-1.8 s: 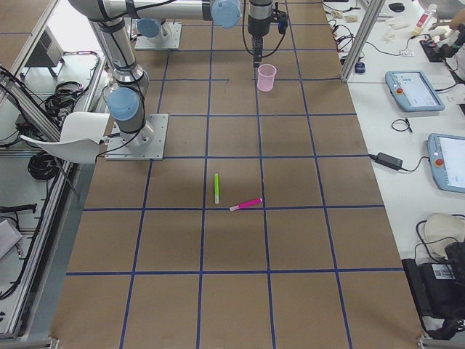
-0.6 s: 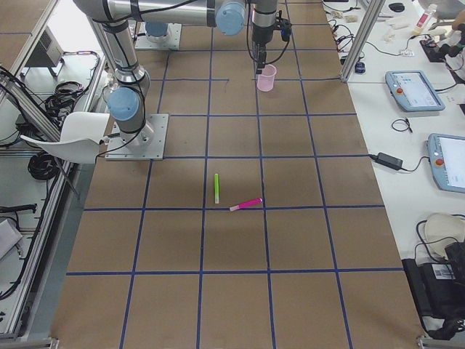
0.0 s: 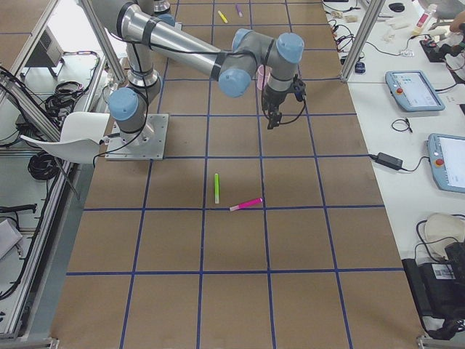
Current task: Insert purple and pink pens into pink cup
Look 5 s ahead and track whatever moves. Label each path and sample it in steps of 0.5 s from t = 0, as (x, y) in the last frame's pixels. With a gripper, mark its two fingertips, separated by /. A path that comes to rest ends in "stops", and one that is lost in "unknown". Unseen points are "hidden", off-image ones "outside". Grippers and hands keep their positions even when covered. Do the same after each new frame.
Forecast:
pink pen: (246, 204) (246, 204) (246, 204) (246, 205) (247, 206) (247, 204) (261, 145) (270, 97) (274, 69) (274, 55) (270, 61)
robot's left gripper: outside outside outside (246, 1)/(233, 1) (243, 6)/(230, 6) (243, 8)/(231, 8) (238, 10)/(235, 10) (239, 5)/(238, 5) outside outside outside
robot's right gripper: (264, 110)/(269, 128) (258, 167)/(265, 186) (253, 188)/(262, 206) (252, 192)/(262, 209) (254, 197)/(260, 208) (257, 200)/(259, 203) (275, 149)/(277, 152) (280, 75)/(283, 77) (284, 47)/(287, 49) (280, 39)/(283, 41) (275, 47)/(278, 49)

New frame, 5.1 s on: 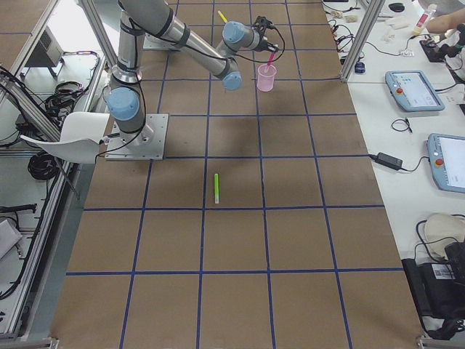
pink pen: (270, 62) (269, 68) (268, 74) stops
purple pen: hidden hidden (251, 20) hidden hidden hidden (263, 65) (263, 71) (264, 77) stops
robot's left gripper: outside outside (248, 13)/(248, 13) (253, 31)/(254, 31) (258, 50)/(260, 50) (260, 59)/(262, 59) (261, 61)/(263, 62) (255, 59)/(271, 59) (260, 45)/(278, 44) (255, 23)/(267, 25) outside/(249, 5)
robot's right gripper: (275, 49)/(277, 50) (274, 50)/(282, 57) (281, 57)/(291, 70) (275, 68)/(282, 82) (272, 54)/(276, 70) (271, 59)/(274, 74) (271, 60)/(273, 75) (270, 60)/(272, 75) (270, 60)/(271, 75) (270, 54)/(271, 70) (270, 53)/(272, 68)

